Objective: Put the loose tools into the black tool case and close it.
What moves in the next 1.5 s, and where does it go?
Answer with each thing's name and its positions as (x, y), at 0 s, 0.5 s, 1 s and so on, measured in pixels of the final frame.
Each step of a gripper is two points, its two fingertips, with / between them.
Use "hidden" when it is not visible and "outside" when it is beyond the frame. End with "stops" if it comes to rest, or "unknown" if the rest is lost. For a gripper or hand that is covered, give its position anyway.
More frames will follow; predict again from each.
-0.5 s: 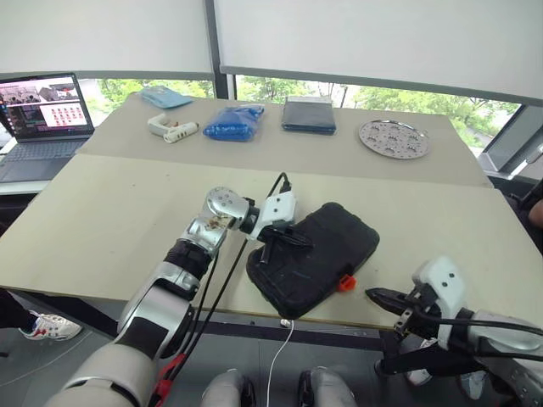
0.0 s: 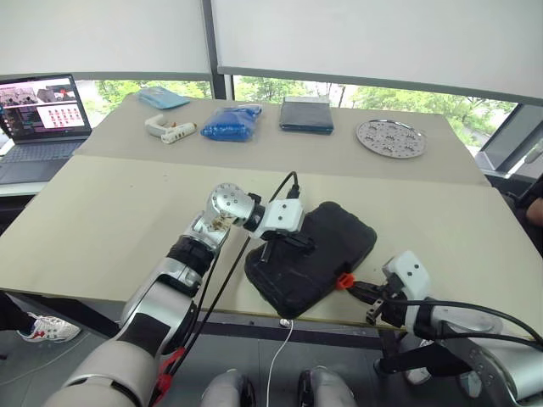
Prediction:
orange case latch: (344, 281) (339, 277) (334, 274) (333, 273)
left gripper: (315, 245)/(313, 249) (317, 246)/(315, 251) (285, 235)/(283, 245) (234, 214)/(234, 234)
right gripper: (350, 283)/(347, 288) (341, 274)/(338, 279) (363, 264)/(355, 276) (409, 261)/(395, 284)

